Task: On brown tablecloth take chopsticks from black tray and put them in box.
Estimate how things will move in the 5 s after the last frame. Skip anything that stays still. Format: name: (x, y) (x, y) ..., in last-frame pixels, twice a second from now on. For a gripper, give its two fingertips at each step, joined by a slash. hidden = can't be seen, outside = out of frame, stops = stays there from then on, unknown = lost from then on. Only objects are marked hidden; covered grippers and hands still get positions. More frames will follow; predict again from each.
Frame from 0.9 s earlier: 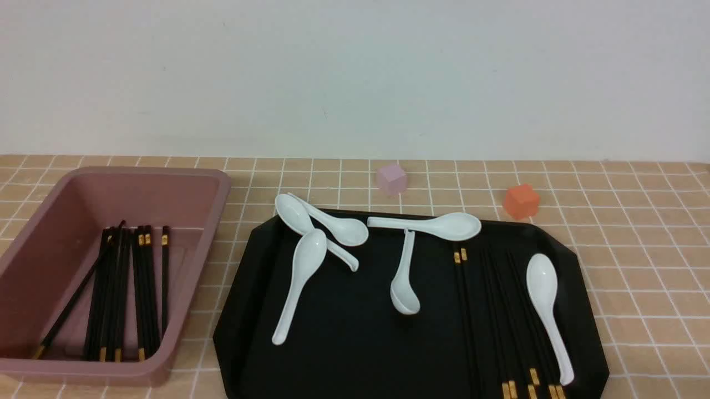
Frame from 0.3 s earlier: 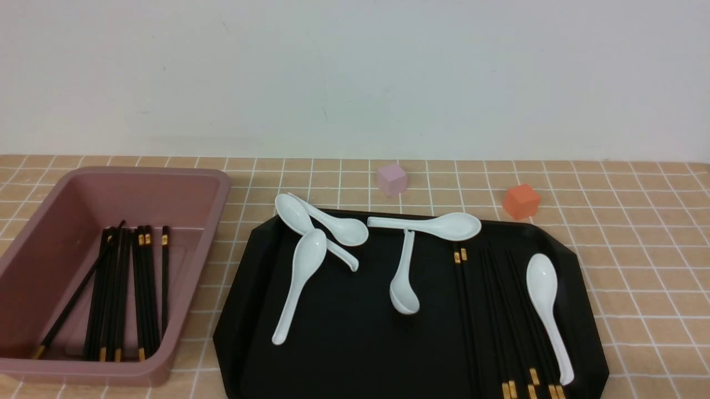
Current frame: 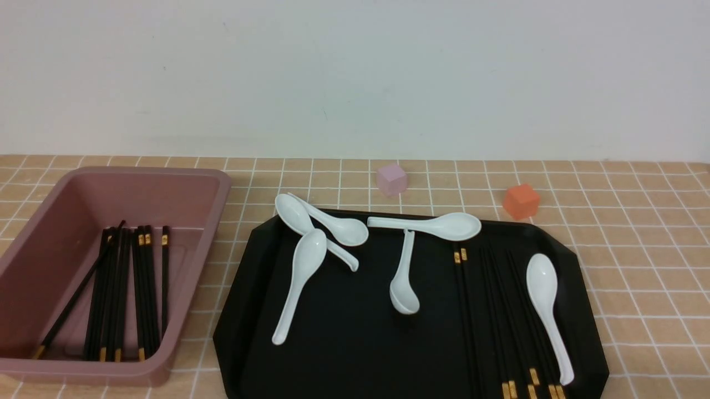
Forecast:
pair of black gold-banded chopsticks: (468, 325) (468, 325) (468, 325) (468, 325) (468, 325) (468, 325) (468, 325) (468, 325) (466, 326) (466, 328) (499, 282)
robot's right gripper: outside outside outside outside outside (559, 392)/(562, 392) (462, 328)/(490, 325) (446, 336)/(479, 333) (448, 343)/(474, 340) (457, 344)/(467, 343) (496, 311)/(508, 310)

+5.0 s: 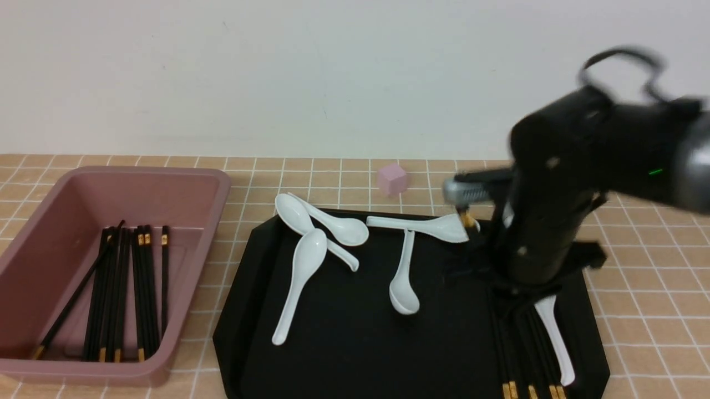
pair of black gold-banded chopsticks: (499, 282) (257, 107) (151, 217) (161, 282) (169, 293) stops
robot's right gripper: (496, 311)/(508, 310) (248, 157)/(260, 160) (121, 251)/(132, 252) (75, 256)/(116, 253) (317, 133)/(317, 133) outside (684, 260)/(686, 258) (655, 299)/(657, 297) outside outside outside

